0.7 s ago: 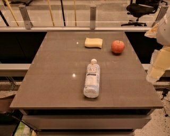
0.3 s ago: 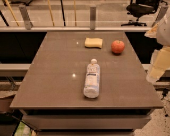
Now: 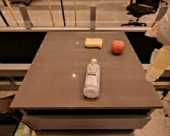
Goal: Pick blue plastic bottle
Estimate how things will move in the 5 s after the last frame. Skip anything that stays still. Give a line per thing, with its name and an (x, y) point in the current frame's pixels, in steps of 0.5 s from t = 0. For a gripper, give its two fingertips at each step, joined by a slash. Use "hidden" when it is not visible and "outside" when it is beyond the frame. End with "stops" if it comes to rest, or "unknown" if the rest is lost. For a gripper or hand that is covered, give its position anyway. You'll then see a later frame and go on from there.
robot gripper: (149, 79)/(146, 35) (142, 73)/(145, 33) (128, 66)/(140, 33) (112, 63)/(137, 38) (102, 63)/(137, 46) (98, 63)/(139, 52) (97, 62)/(140, 52) (97, 59)/(141, 55) (92, 60)/(138, 61) (84, 65)/(131, 68) (80, 69)/(126, 72)

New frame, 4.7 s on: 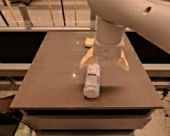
clear blue plastic bottle: (92, 79) (92, 79) (92, 79) (92, 79) (92, 79) (92, 79) (92, 79) (93, 79) (93, 79) (93, 78) (94, 73)
robot gripper: (80, 67)/(128, 70) (80, 69)/(126, 74) (79, 71)/(123, 77) (78, 73)/(122, 79) (79, 73)/(121, 80) (75, 75)/(116, 79) (77, 77)/(111, 80) (83, 78)/(104, 80) (84, 79)/(102, 80) (84, 78)/(102, 80) (84, 73)/(103, 75)

